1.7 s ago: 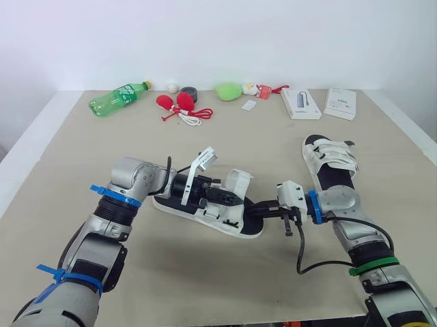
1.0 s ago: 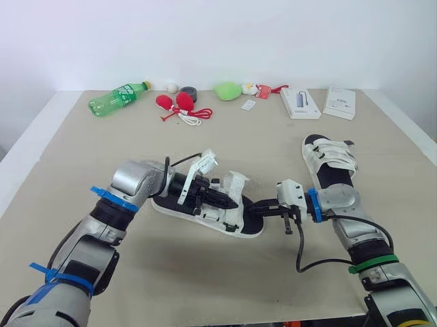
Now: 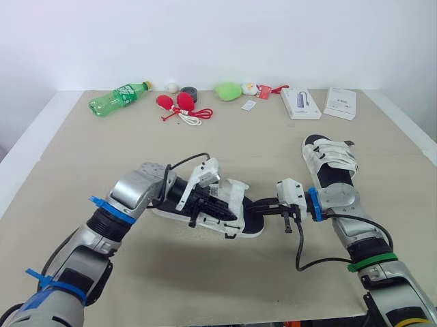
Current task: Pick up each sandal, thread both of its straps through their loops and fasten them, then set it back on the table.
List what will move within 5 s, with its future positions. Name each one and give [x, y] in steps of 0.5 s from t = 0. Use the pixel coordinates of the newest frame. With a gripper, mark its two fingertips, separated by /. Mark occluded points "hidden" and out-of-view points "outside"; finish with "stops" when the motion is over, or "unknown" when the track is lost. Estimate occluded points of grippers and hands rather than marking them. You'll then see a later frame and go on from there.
left gripper: [237, 217]/[236, 219] [238, 215]/[237, 217] [239, 216]/[238, 218] [231, 218]/[228, 230] [221, 212]/[213, 241] [224, 221]/[219, 240] [228, 229]/[225, 240] [226, 243]/[225, 246] [206, 269]/[204, 276] [200, 262]/[192, 281] [210, 213]/[197, 231]

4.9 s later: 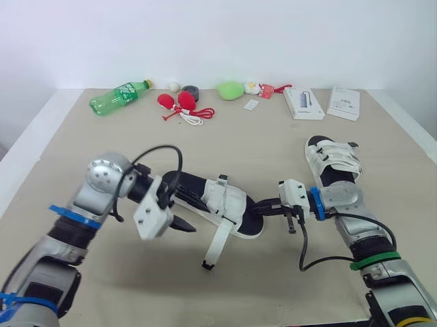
left gripper: [210, 211]/[196, 230] [211, 221]/[202, 233] [213, 230]/[208, 237] [216, 238]/[213, 240] [220, 242]/[217, 245] [225, 247]/[222, 249] [234, 222]/[232, 225] [242, 200]/[240, 203] [242, 185]/[242, 191] [243, 180]/[243, 189] [253, 182]/[251, 185]

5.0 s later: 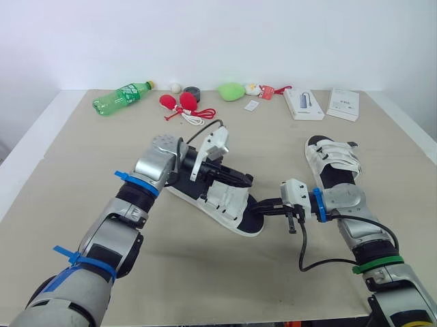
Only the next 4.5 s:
white and black sandal: [215, 200] [215, 200] [215, 200] [216, 202] [217, 201] [213, 196] [185, 175] [156, 155] [156, 161] [156, 166]
left gripper: [253, 182]/[251, 185] [248, 163]/[246, 167] [242, 145]/[242, 148] [202, 158]/[202, 175] [217, 166]/[206, 192] [223, 176]/[213, 192] [194, 158]/[188, 169] [166, 141]/[163, 147] [157, 144]/[165, 154] [149, 147]/[167, 160]
right gripper: [251, 206]/[250, 210] [252, 206]/[250, 210] [252, 206]/[251, 211] [275, 173]/[268, 201] [281, 168]/[274, 199] [275, 167]/[269, 200] [266, 159]/[258, 191] [257, 151]/[248, 182] [261, 155]/[252, 186] [265, 160]/[257, 189]

